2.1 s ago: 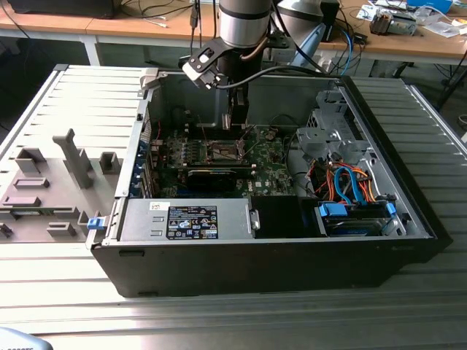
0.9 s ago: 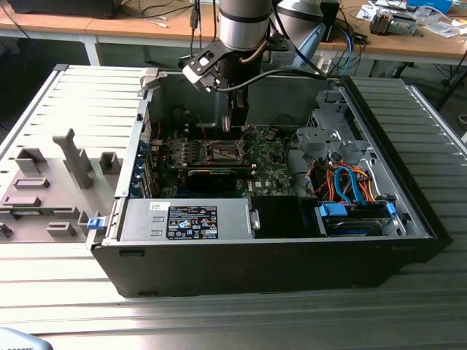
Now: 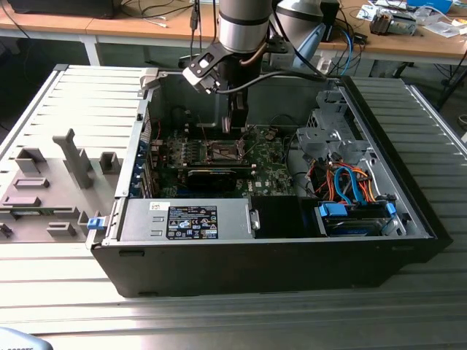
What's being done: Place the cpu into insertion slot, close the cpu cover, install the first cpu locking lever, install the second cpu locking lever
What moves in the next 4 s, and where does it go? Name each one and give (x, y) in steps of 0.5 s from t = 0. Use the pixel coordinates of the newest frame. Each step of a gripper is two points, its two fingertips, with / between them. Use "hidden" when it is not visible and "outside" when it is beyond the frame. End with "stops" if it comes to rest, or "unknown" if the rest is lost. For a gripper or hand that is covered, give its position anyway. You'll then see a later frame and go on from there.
cpu chip: (235, 126) (234, 127) (234, 127) (234, 129) (234, 130) (234, 136) (233, 138) stops
gripper: (235, 136)/(233, 122) (235, 137)/(233, 122) (235, 137)/(233, 123) (235, 139)/(233, 124) (234, 140)/(233, 126) (234, 141)/(233, 127) (234, 149)/(232, 134) stops

